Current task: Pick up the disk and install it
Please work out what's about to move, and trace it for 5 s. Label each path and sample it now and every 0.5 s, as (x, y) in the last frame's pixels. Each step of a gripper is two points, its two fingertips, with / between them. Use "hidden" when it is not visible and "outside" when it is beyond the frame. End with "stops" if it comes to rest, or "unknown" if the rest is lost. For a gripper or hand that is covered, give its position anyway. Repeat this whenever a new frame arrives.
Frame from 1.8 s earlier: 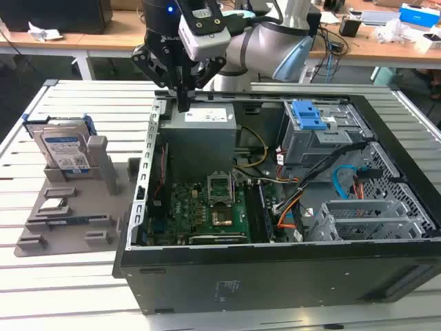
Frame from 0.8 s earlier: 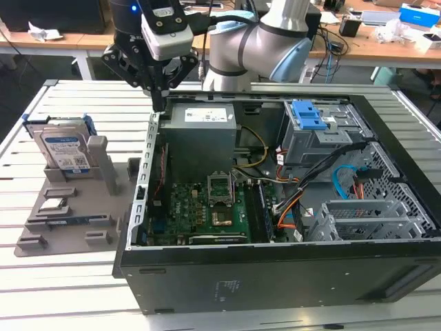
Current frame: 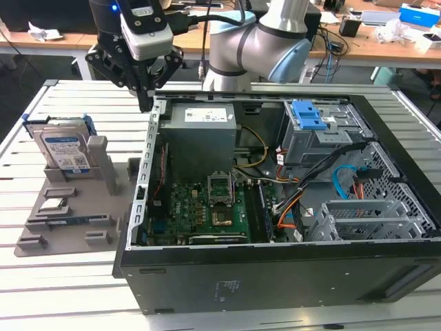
black two-finger robot gripper: (143, 112)/(149, 111) (135, 112)/(142, 111) (127, 112)/(134, 111) (119, 112)/(126, 111) (112, 112)/(118, 111) (103, 112)/(110, 111) (97, 112)/(103, 111) (91, 112)/(97, 111) (85, 112)/(91, 111) (76, 112)/(82, 111) (71, 112)/(77, 111)

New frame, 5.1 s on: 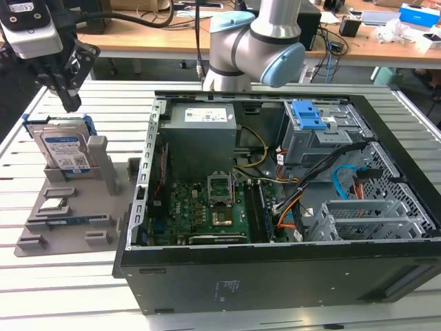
black two-finger robot gripper: (70, 112)/(76, 111) (64, 112)/(70, 111) (58, 112)/(64, 110) (51, 112)/(57, 110) (44, 112)/(50, 110) (37, 112)/(43, 110) (30, 112)/(36, 110) (24, 112)/(30, 110) (18, 112)/(24, 110) (12, 112)/(18, 110) (9, 112)/(15, 110)

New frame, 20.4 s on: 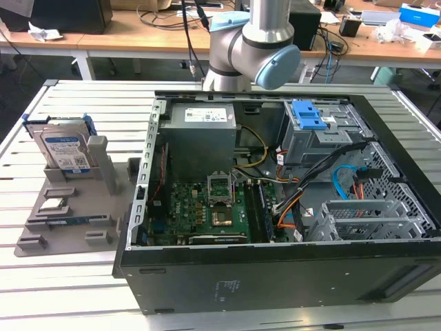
black two-finger robot gripper: (4, 110)/(6, 106) (4, 110)/(6, 106) (5, 110)/(7, 106) (6, 110)/(8, 105) (6, 110)/(9, 105) (8, 109)/(10, 105) (10, 108)/(12, 104) (12, 107)/(14, 103) (14, 106)/(16, 102) (16, 105)/(18, 101) (18, 104)/(20, 100)

